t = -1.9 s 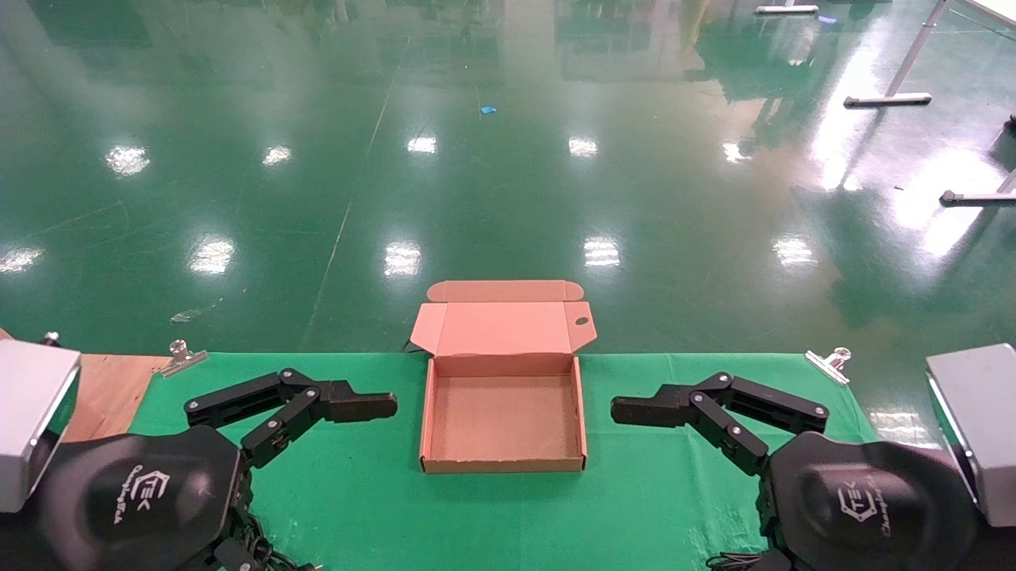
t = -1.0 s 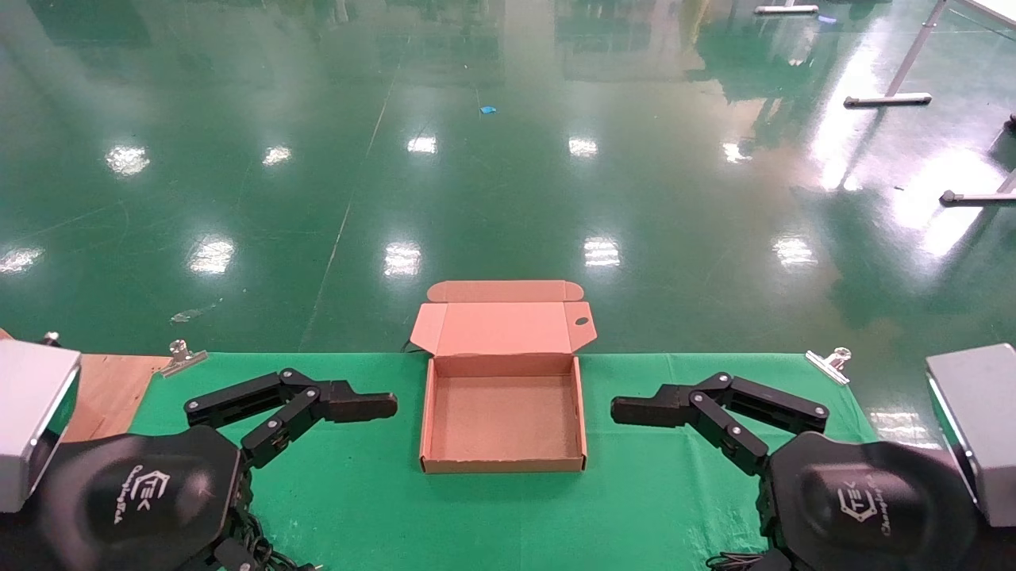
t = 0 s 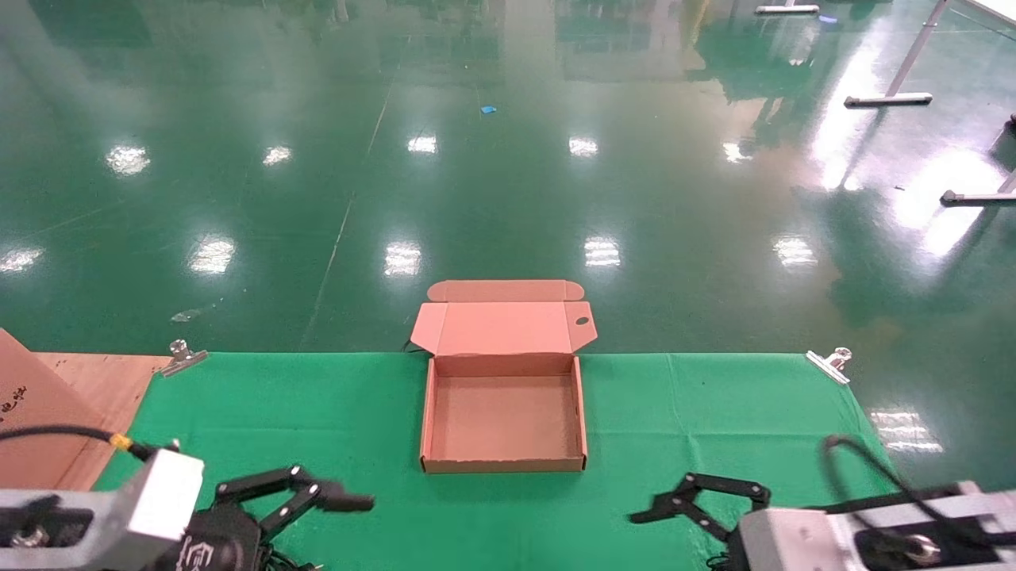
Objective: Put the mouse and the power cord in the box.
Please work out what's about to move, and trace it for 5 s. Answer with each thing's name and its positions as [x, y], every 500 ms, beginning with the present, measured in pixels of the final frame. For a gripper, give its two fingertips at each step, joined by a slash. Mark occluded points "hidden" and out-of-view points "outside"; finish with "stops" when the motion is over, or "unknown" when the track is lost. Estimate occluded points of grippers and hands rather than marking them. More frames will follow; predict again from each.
black power cord: [270, 558] [270, 558] [270, 558] [270, 558] [270, 558] [271, 556] [257, 561] [256, 565] [257, 566] [283, 526] [326, 458]
black wired mouse: [832, 563] [832, 563] [832, 563] [832, 563] [832, 563] [832, 563] [832, 563] [832, 563] [832, 563] [786, 521] [709, 451]
robot's left gripper: outside/[357, 523] outside/[290, 561] outside/[275, 521] outside/[279, 524] outside/[276, 517] [250, 568]/[267, 508] outside/[265, 543] outside outside outside/[256, 563] [263, 529]/[267, 514]
robot's right gripper: outside/[648, 549] outside/[734, 521] outside/[734, 514] outside/[732, 518] outside/[738, 523] outside/[738, 530] outside/[738, 543] outside/[746, 565] outside [750, 564]/[748, 560] [736, 514]/[735, 511]

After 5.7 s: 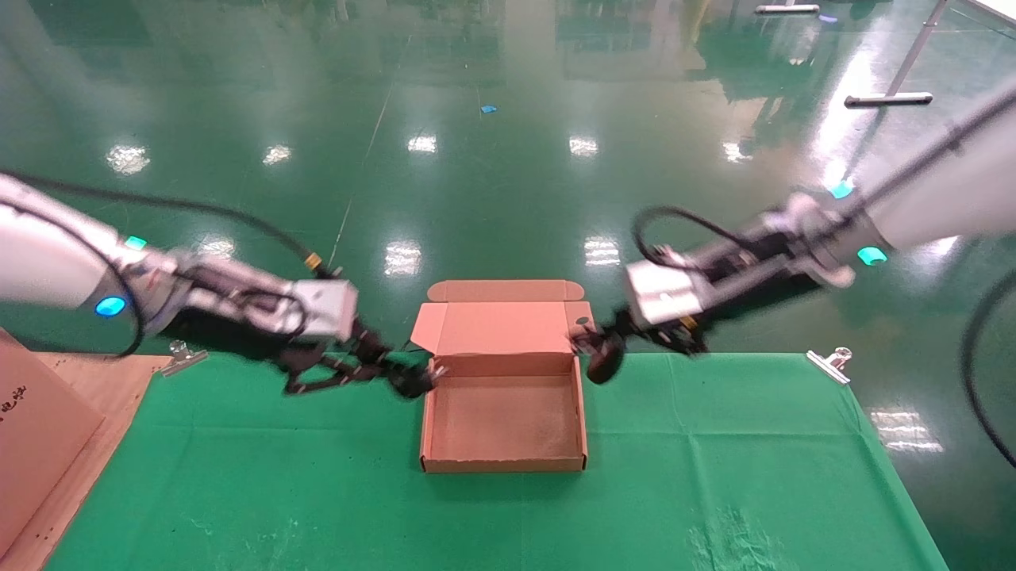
black power cord: [386, 363] [423, 347] [460, 330] [494, 334] [513, 407] [514, 422] stops
black wired mouse: [602, 352] [598, 347] [594, 342] [594, 344] [610, 369] [604, 371] [573, 364] [535, 382] [527, 395] [511, 398] [507, 398]
robot's left gripper: [374, 374]/[377, 360] [427, 319]/[430, 306] [462, 314]/[463, 302] [502, 341]/[501, 329] [515, 403]/[514, 392] [515, 399]/[513, 381] [482, 396]/[474, 359] [437, 435]/[428, 369] [429, 441]/[419, 367] stops
robot's right gripper: [619, 352]/[618, 349] [562, 299]/[561, 296] [565, 292]/[564, 288] [591, 331]/[590, 328] [604, 355]/[603, 351] [595, 352]/[594, 349] [558, 346]/[556, 343] [526, 371]/[524, 368] [510, 374]/[509, 372] [494, 402]/[494, 399] [496, 409]/[494, 401]

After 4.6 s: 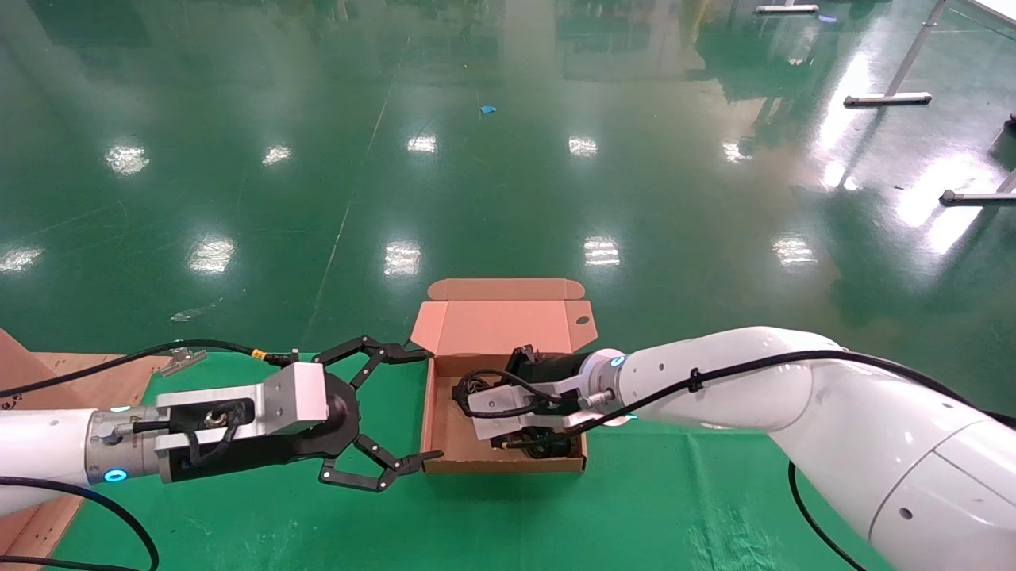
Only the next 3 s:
robot's left gripper: [431, 445]/[421, 370] [431, 445]/[422, 370] [434, 444]/[423, 367] [434, 441]/[419, 358] [421, 449]/[406, 357] [398, 490]/[390, 376] outside/[381, 426]
robot's right gripper: [495, 405]/[494, 402] [497, 410]/[493, 400] [497, 434]/[490, 401] [484, 481]/[490, 419] [492, 494]/[510, 416] [540, 514]/[557, 415] outside/[624, 454]

